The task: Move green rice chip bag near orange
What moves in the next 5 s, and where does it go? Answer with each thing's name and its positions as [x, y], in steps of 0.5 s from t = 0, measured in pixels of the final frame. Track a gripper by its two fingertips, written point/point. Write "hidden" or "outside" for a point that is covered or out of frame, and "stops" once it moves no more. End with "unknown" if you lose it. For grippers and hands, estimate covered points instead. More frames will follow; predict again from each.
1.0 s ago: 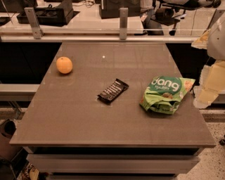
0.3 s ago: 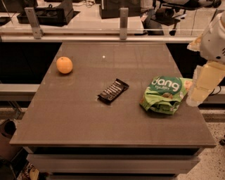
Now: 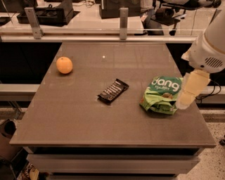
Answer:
green rice chip bag: [166, 95] [166, 95] [166, 95] [164, 96] [163, 96] [162, 96] [162, 96] [165, 91] [167, 87] [160, 79] [147, 70]
robot gripper: [180, 107]/[180, 91] [172, 114]/[172, 96] [164, 117]/[165, 96] [164, 112]/[165, 99] [163, 108]/[165, 102] [163, 107]/[164, 102] [163, 107]/[164, 102] [167, 101]/[167, 97] [170, 96]/[171, 91] [163, 88]/[163, 84] [150, 79]/[150, 75]

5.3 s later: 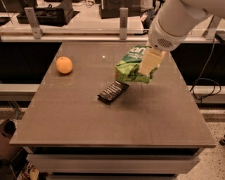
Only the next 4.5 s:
green rice chip bag: [139, 64] [133, 60] [128, 55] [123, 51] [119, 48] [116, 45] [109, 47] [102, 49] [100, 50] [99, 49]
robot gripper: [141, 73]/[142, 69] [136, 68]/[137, 65] [131, 63]/[132, 60] [127, 59]/[127, 55] [123, 55]/[124, 52] [119, 52]/[120, 48] [112, 53]/[113, 50] [106, 55]/[107, 52] [104, 56]/[105, 53] [103, 55]/[104, 52]

